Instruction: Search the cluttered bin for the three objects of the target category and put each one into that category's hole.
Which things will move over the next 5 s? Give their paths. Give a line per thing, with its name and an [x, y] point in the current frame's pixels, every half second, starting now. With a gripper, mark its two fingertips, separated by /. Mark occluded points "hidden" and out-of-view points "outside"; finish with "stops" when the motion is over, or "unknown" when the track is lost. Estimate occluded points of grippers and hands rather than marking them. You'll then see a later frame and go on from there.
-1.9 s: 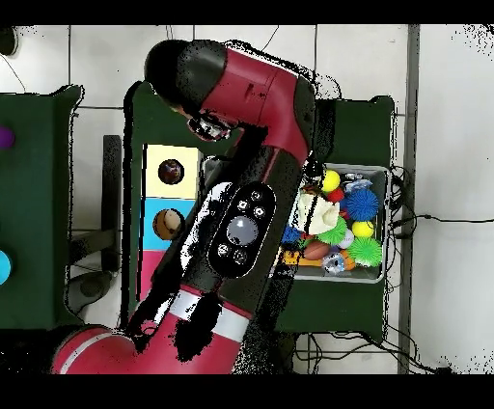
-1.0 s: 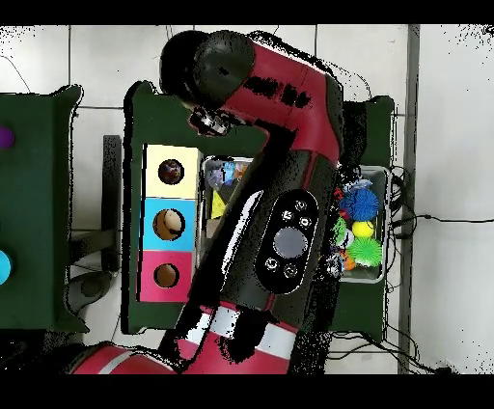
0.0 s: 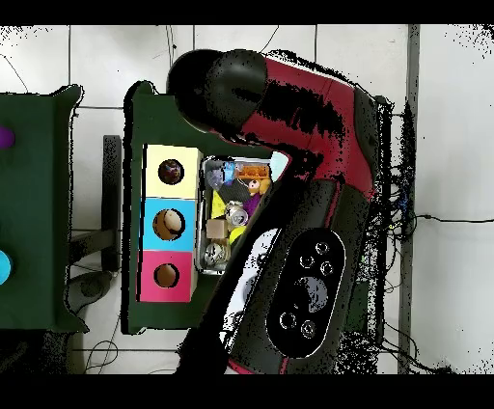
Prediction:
gripper: [264, 120]/[264, 120] [281, 113]/[281, 113] [278, 102]/[278, 102] [244, 118]/[244, 118] [210, 125]/[210, 125] [183, 126]/[183, 126] [178, 125]/[178, 125] [184, 122]/[184, 122] [183, 122]/[183, 122] [173, 129]/[173, 129] [179, 148]/[179, 148]

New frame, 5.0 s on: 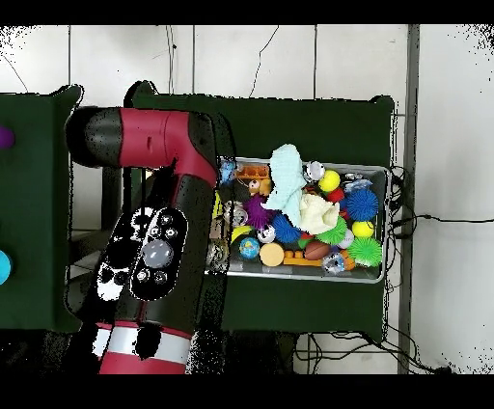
gripper: [179, 149]/[179, 149] [189, 155]/[189, 155] [183, 161]/[183, 161] [178, 165]/[178, 165] [183, 162]/[183, 162] [183, 161]/[183, 161] [182, 161]/[182, 161] [182, 162]/[182, 162] [182, 162]/[182, 162] [179, 164]/[179, 164] [178, 178]/[178, 178]

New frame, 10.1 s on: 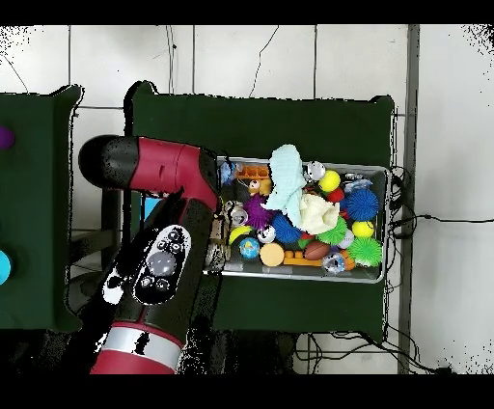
gripper: [178, 179]/[178, 179] [181, 176]/[181, 176] [187, 168]/[186, 185] [193, 166]/[193, 182] [195, 158]/[195, 174] [192, 152]/[191, 168] [191, 144]/[191, 162] [190, 135]/[189, 153] [165, 123]/[164, 142] [163, 134]/[163, 134] [171, 144]/[171, 144]

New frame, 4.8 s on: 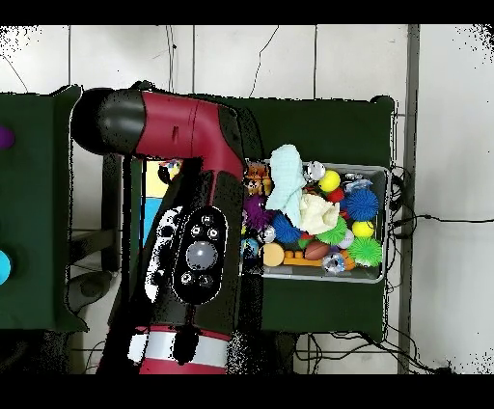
gripper: [168, 137]/[168, 137] [173, 150]/[173, 150] [167, 158]/[167, 158] [168, 158]/[168, 158] [175, 163]/[175, 163] [185, 163]/[185, 163] [200, 152]/[200, 152] [198, 156]/[198, 156] [189, 160]/[189, 160] [188, 159]/[188, 159] [184, 158]/[184, 158]

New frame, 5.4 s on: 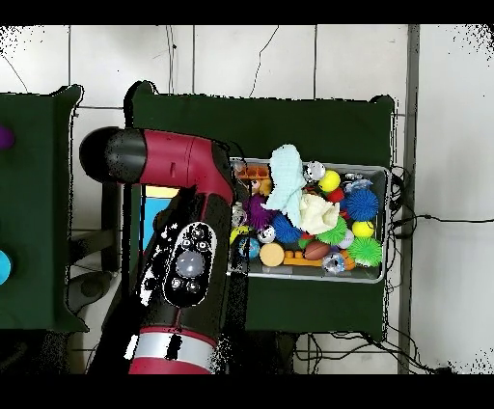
gripper: [173, 157]/[173, 157] [173, 160]/[173, 160] [175, 161]/[175, 161] [179, 156]/[179, 156] [178, 138]/[178, 138] [181, 128]/[181, 128] [182, 116]/[184, 132] [183, 115]/[185, 130] stops

